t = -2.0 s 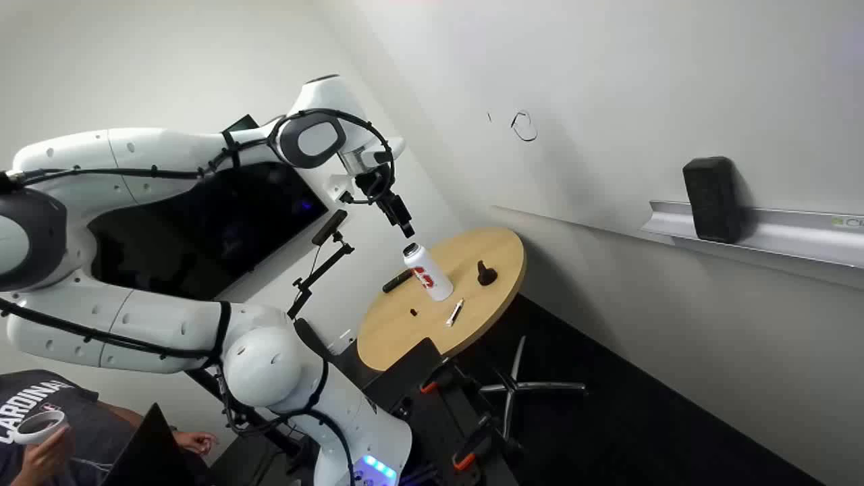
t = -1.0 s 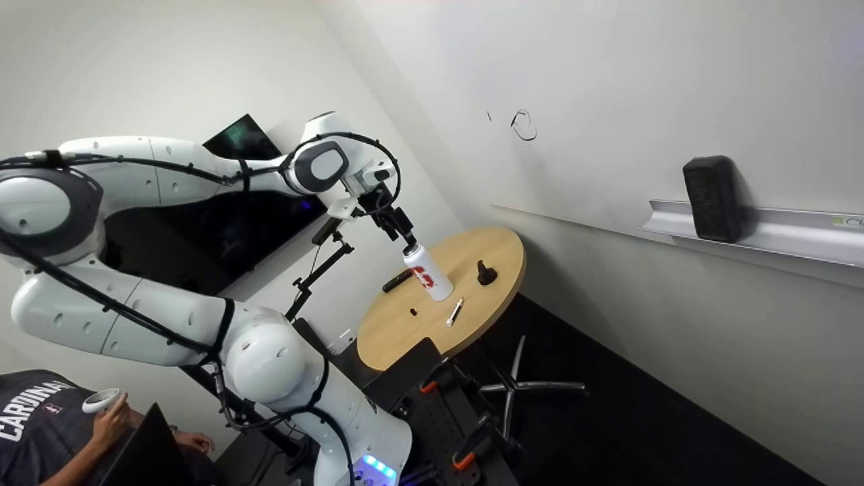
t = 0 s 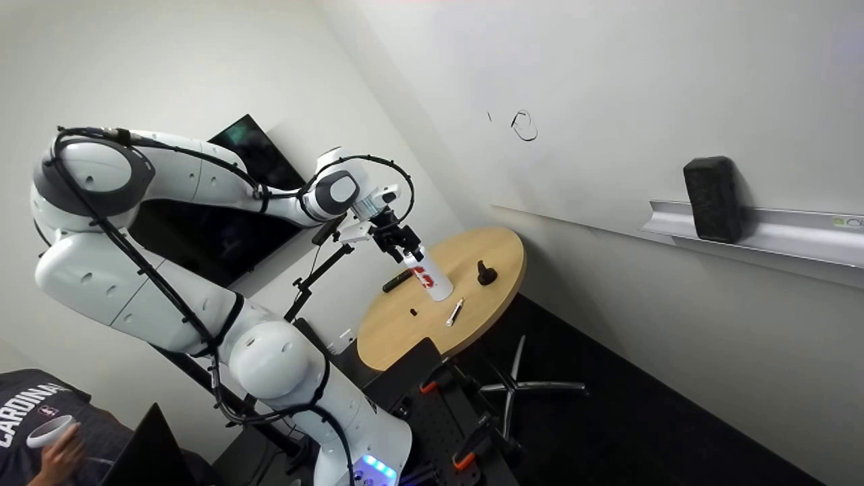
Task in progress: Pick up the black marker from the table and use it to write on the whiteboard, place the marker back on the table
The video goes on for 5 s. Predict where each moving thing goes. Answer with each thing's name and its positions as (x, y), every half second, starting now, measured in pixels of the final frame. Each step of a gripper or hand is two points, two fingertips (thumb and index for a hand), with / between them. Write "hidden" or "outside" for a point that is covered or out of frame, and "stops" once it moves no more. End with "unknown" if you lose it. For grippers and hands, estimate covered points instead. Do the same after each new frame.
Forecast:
black marker with white barrel: (455, 313) (455, 313) (455, 313) (455, 313) (455, 313) (455, 313) (455, 313) (455, 313) (458, 312) (448, 294) (437, 277)
human hand on the left: (58, 437)/(77, 425) (76, 467)/(95, 457) (30, 428)/(50, 417) (50, 423)/(69, 416) (61, 437)/(78, 432) (65, 446)/(83, 440) (73, 448)/(93, 439) (71, 448)/(91, 441) (59, 439)/(78, 432) (31, 381)/(46, 378) (26, 378)/(41, 376)
gripper: (421, 259)/(402, 261) (430, 269)/(410, 275) (443, 288)/(421, 293) (443, 286)/(422, 290) (443, 293)/(424, 296) (453, 313)/(434, 315) (460, 314)/(440, 317) (464, 316)/(450, 318) (461, 315)/(457, 316) (456, 304)/(452, 305) (436, 276)/(433, 278)

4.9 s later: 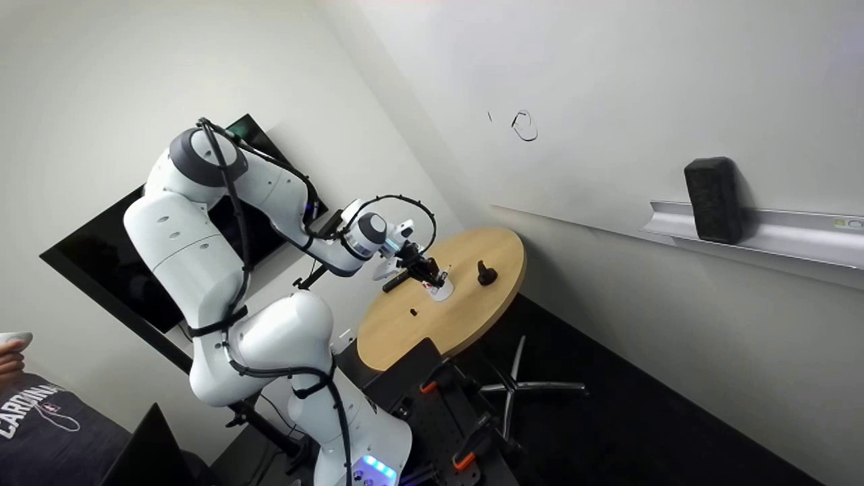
black marker with white barrel: (440, 281) (429, 265) (431, 254) (428, 227) (426, 201) (431, 180) (440, 150) (447, 128) (450, 117) (450, 110) (448, 104)
human hand on the left: (13, 343)/(27, 343) (58, 462)/(79, 458) (84, 431)/(101, 429) (80, 438)/(98, 436) (76, 445)/(96, 443) (103, 429)/(123, 428) (128, 410)/(147, 407) (141, 400)/(161, 397) (148, 397)/(168, 394) (150, 392)/(171, 388) (151, 385)/(171, 381)
gripper: (443, 284)/(439, 285) (429, 271)/(426, 273) (429, 261)/(426, 262) (421, 209)/(419, 211) (426, 195)/(424, 197) (430, 189)/(428, 192) (440, 154)/(439, 158) (448, 132)/(447, 136) (450, 121)/(449, 126) (454, 112)/(453, 117) (450, 107)/(449, 112)

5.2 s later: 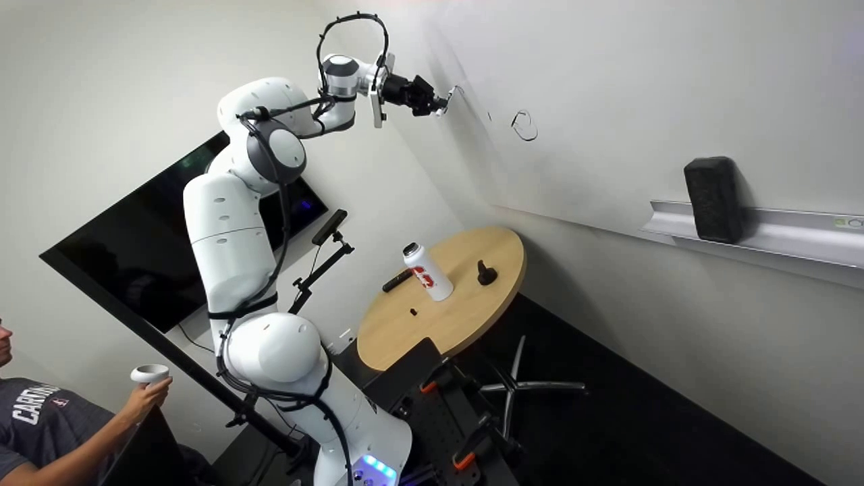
black marker with white barrel: (447, 101) (448, 109) (450, 116) (453, 114) (448, 104) (446, 106) (441, 113) (444, 144) (449, 185) (451, 210) (452, 224)
human hand on the left: (151, 382)/(171, 378) (158, 389)/(178, 385) (163, 395)/(182, 392) (153, 397)/(172, 394) (154, 385)/(174, 381) (162, 386)/(181, 382) (87, 420)/(109, 415) (63, 446)/(85, 441) (64, 466)/(85, 460) outside outside
gripper: (447, 105)/(447, 110) (446, 109)/(445, 114) (450, 120)/(450, 125) (453, 118)/(452, 123) (448, 107)/(448, 112) (446, 107)/(446, 112) (445, 114)/(444, 120) (424, 138)/(423, 143) (440, 185)/(438, 189) (450, 208)/(448, 211) (451, 216)/(449, 219)

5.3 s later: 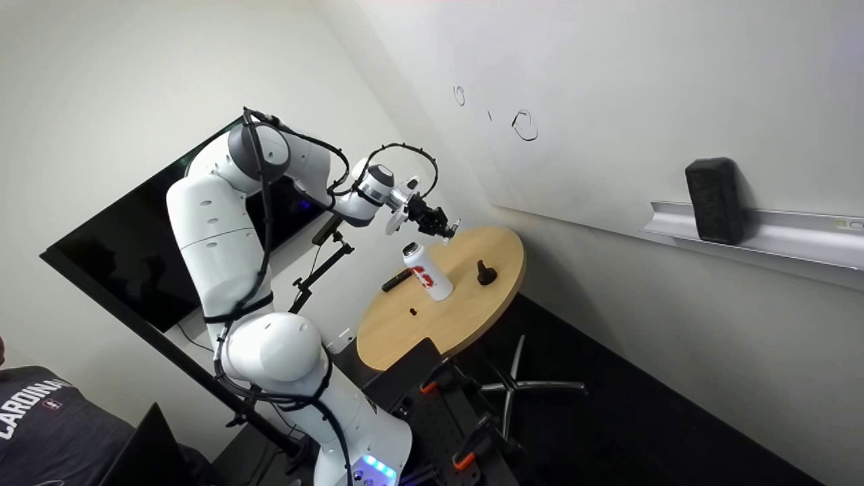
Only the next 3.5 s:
black marker with white barrel: (452, 232) (451, 269) (451, 274) (447, 294) (445, 314) stops
human hand on the left: outside (0, 446)/(8, 447) (24, 442)/(42, 436) (24, 456)/(44, 449) (27, 467)/(48, 459) (8, 452)/(24, 448) outside outside
gripper: (453, 234)/(450, 237) (451, 274)/(447, 276) (451, 278)/(447, 280) (447, 298)/(443, 299) (446, 316)/(442, 317) (452, 322)/(445, 324) (446, 311)/(428, 317) (422, 298)/(403, 307)

